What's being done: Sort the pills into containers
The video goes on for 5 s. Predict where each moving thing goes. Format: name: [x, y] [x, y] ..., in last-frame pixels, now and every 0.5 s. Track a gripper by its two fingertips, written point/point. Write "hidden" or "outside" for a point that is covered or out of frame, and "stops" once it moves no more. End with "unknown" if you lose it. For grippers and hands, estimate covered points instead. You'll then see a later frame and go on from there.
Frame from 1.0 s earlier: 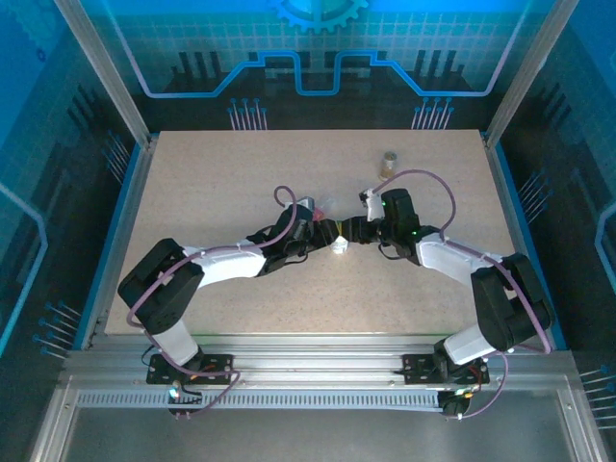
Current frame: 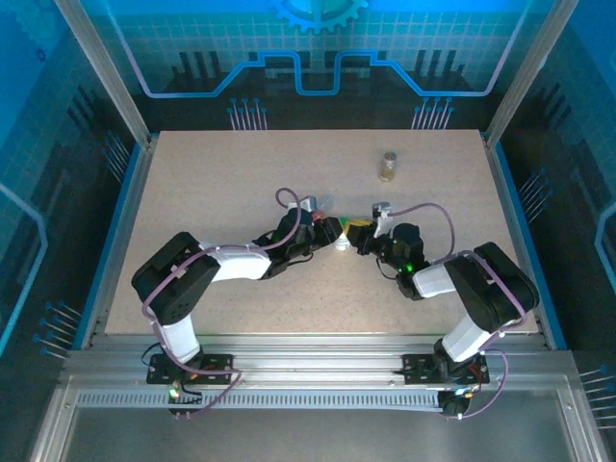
white pill bottle with green cap: [343, 234] [345, 233] [346, 232] [346, 232] [348, 226] [352, 202] [354, 170] stops
robot's left gripper: [331, 231]/[339, 228] [334, 228]/[342, 225] [329, 225]/[340, 222] [264, 221]/[282, 216] [252, 239]/[274, 235] [253, 241]/[275, 236] [255, 243]/[275, 239] [255, 233]/[271, 226] [271, 205]/[282, 199] [284, 209]/[294, 203] [299, 215]/[309, 210]
robot's right gripper: [347, 228]/[352, 227] [352, 253]/[356, 253] [360, 216]/[371, 213] [340, 221]/[362, 209] [335, 237]/[352, 225] [355, 186]/[368, 180] [346, 173]/[364, 166] [349, 170]/[371, 161] [327, 202]/[343, 197] [325, 206]/[339, 203] [324, 203]/[336, 202]

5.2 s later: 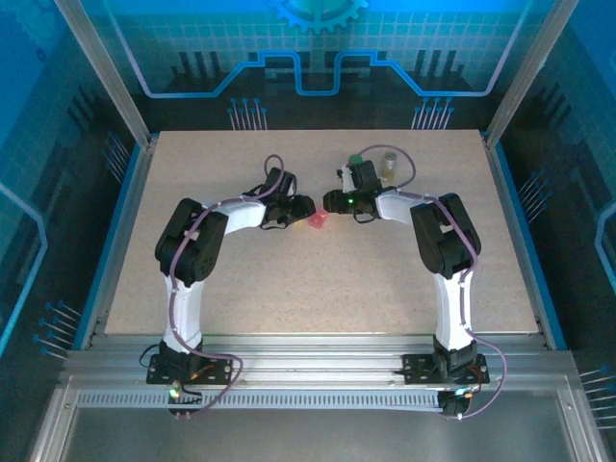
robot's left gripper: [301, 216]/[312, 212] [303, 217]/[314, 213] [306, 219]/[317, 215] [306, 219]/[317, 215] [308, 219]/[318, 216] [308, 219]/[319, 215] [253, 195]/[282, 192] [192, 236]/[228, 234] [191, 220]/[225, 219] [193, 218]/[226, 215] [195, 217]/[228, 215]
robot's right gripper: [326, 204]/[337, 203] [330, 199]/[342, 200] [324, 198]/[339, 199] [327, 206]/[339, 207] [330, 214]/[337, 214] [329, 215]/[335, 215] [356, 201]/[371, 199] [412, 238]/[447, 238] [403, 229]/[435, 227] [401, 213]/[434, 210] [401, 214]/[434, 211]

